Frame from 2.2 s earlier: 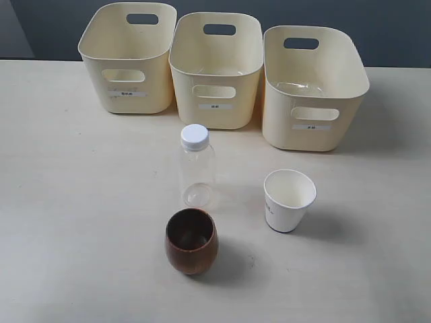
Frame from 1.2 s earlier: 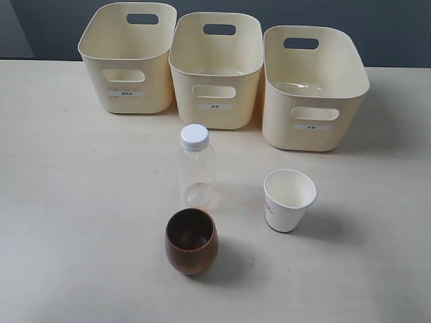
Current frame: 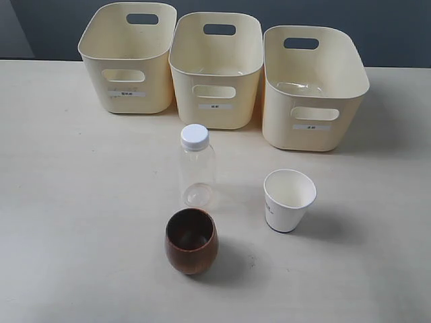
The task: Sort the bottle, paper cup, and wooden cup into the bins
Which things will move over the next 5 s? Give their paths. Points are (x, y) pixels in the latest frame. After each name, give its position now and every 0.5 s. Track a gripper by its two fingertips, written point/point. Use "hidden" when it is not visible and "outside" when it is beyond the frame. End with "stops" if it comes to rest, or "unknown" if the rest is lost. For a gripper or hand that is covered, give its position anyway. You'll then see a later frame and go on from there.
robot's right gripper: outside outside outside outside outside outside (307, 32)/(307, 31) (285, 125)/(285, 125) (280, 189)/(280, 189) (277, 198)/(277, 198) (277, 192)/(277, 192)

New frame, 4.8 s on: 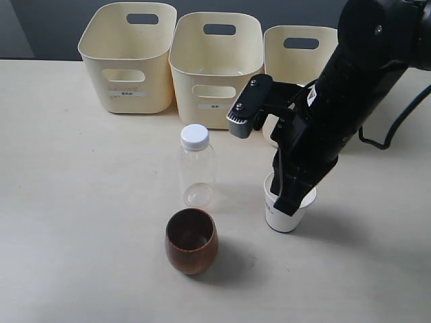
white paper cup: (289, 200) (289, 200) (289, 200) (289, 200) (289, 200) (289, 200) (289, 198) (285, 158) (274, 70) (238, 19) (242, 24)
robot's right gripper: (277, 192)/(277, 192) (273, 203)/(281, 181) (268, 211)/(284, 176) (269, 221)/(284, 188) (266, 216)/(280, 183) (263, 215)/(279, 183) (270, 209)/(275, 199) (277, 178)/(277, 178) (278, 84)/(278, 82) (241, 21)/(242, 20) (236, 23)/(236, 23)

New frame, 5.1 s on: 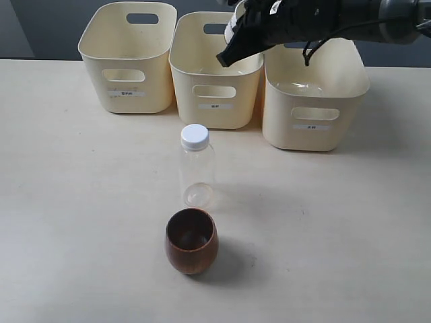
white paper cup: (243, 26) (230, 61) (218, 93) (218, 93) (218, 93) hidden hidden hidden (218, 93) hidden hidden
robot's right gripper: (235, 33)/(236, 33) (220, 66)/(234, 52) (221, 46)/(239, 28) (230, 26)/outside (200, 81)/(213, 49) (174, 146)/(185, 110) (206, 210)/(211, 173) (197, 229)/(202, 195) (188, 248)/(193, 216) (188, 263)/(193, 232) (190, 275)/(195, 244)

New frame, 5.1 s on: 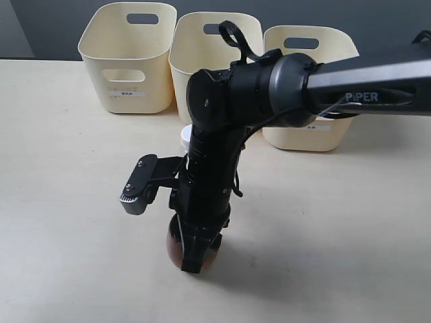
brown wooden cup: (193, 240) (197, 234) (198, 221) (197, 150) (219, 86) (253, 27) (301, 1) (320, 3) (320, 32) hidden hidden
robot's right gripper: (191, 273)/(195, 248) (192, 265)/(193, 259) (193, 257)/(193, 251) (194, 186)/(194, 179) (214, 123)/(215, 115) (239, 55)/(242, 47) (292, 15)/(296, 8) (321, 4)/outside (311, 41)/(315, 37) (302, 81)/(306, 78) (295, 90)/(306, 80)

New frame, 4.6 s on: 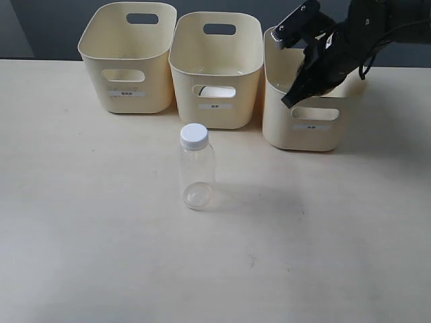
robot's right gripper: (303, 87)/(306, 84) (295, 90)/(305, 80) (296, 85)/(306, 75) (303, 59)/(316, 49) (304, 37)/(317, 26) (267, 54)/(278, 42) (209, 93)/(218, 77) (197, 132)/(212, 102) (192, 147)/(209, 113) (173, 142)/(197, 107) (171, 146)/(196, 113)

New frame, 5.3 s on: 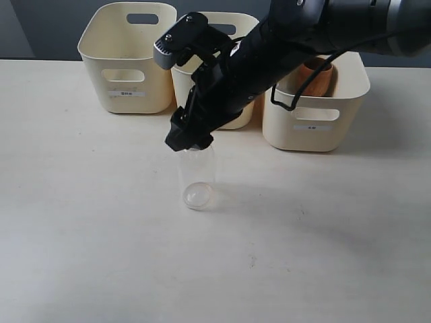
clear plastic bottle with white cap: (197, 167) (197, 167) (197, 167) (198, 166) (194, 153) (166, 99) (137, 46) hidden hidden hidden hidden
robot's right gripper: (171, 144)/(196, 112) (172, 149)/(197, 116) (175, 153)/(197, 123) (182, 152)/(196, 131) (183, 147)/(196, 125) (175, 99)/(190, 74) (155, 28)/outside outside outside (105, 9)/outside (117, 35)/(138, 17)

